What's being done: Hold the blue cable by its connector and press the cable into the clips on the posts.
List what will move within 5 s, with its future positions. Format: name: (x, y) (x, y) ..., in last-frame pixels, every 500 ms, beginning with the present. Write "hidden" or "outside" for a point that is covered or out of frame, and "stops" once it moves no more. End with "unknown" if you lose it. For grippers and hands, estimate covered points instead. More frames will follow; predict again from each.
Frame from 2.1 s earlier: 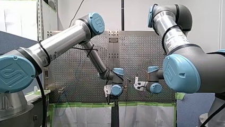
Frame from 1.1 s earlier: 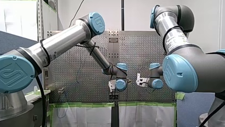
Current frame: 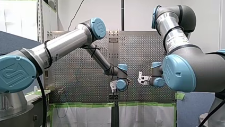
robot's left gripper: (126, 82) (127, 82) (127, 81) (128, 79) (128, 77) (126, 79) (126, 82) (124, 85) (125, 81) (123, 80) (123, 80)

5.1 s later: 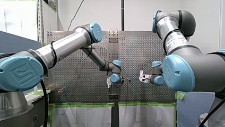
robot's left gripper: (122, 80) (120, 80) (121, 79) (124, 72) (124, 75) (125, 77) (128, 78) (128, 80) stops

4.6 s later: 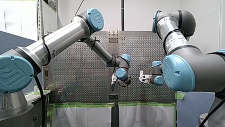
thin blue cable: (128, 101) (128, 101) (127, 101) (127, 99) (127, 95) (126, 92) (125, 88) (124, 85) (123, 84) stops
robot's left gripper: (129, 81) (129, 81) (128, 83) (127, 76) (122, 69) (117, 63) (114, 58) (109, 55) (104, 54) (100, 62) (98, 63)
robot's right gripper: (145, 79) (145, 79) (145, 79) (145, 79) (144, 79) (144, 79) (144, 79) (144, 79) (144, 79) (147, 77) (148, 71)

